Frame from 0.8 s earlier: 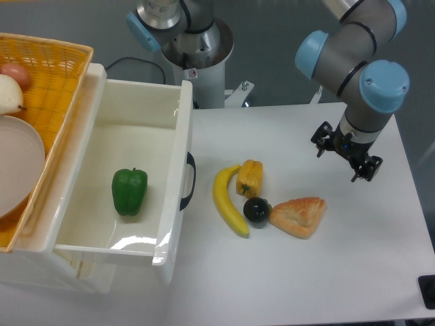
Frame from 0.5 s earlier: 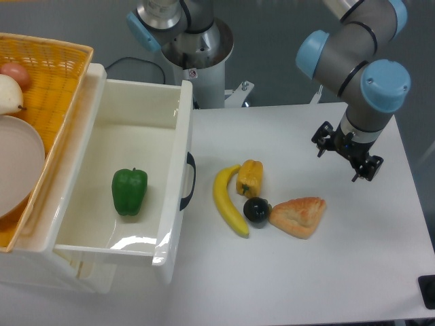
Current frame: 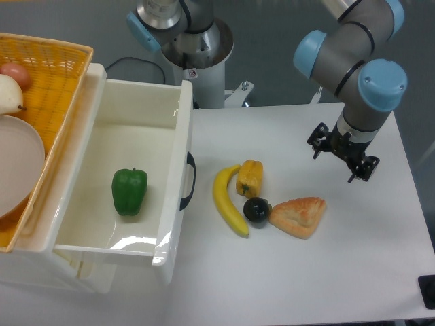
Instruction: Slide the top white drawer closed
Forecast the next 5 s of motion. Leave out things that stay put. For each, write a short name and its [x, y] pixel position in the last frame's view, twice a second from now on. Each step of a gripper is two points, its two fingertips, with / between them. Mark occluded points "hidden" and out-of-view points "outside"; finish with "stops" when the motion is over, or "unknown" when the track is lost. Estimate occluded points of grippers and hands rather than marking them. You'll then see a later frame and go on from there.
top white drawer: [128, 174] [128, 174] [128, 174] [128, 174] [128, 174] [128, 174] [128, 174] [127, 174] [122, 173] [115, 171] [105, 171]
green bell pepper: [129, 192] [129, 192] [129, 192] [129, 192] [129, 192] [129, 192] [129, 192] [129, 192] [123, 190] [114, 188] [100, 188]
gripper: [350, 176]/[318, 154] [344, 187]/[309, 167] [335, 186]/[297, 171] [302, 195]/[284, 189] [254, 204]/[246, 201] [231, 189]/[226, 187] [211, 185]/[207, 183] [201, 182]/[198, 181] [195, 179]/[191, 177] [185, 177]/[181, 175] [171, 177]/[167, 175]

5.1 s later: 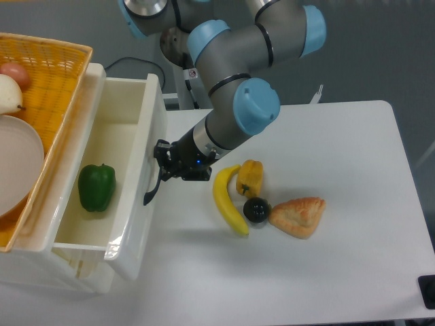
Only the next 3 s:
top white drawer: [103, 170] [92, 170] [82, 169] [76, 169] [70, 168] [66, 168] [66, 168]
green bell pepper: [97, 187] [83, 187] [70, 186] hidden hidden hidden hidden
gripper: [168, 177]/[165, 174] [152, 176]/[148, 174] [140, 175]/[136, 173] [130, 175]/[126, 172] [122, 173]/[118, 171] [122, 177]/[114, 171] [199, 185]/[176, 174]

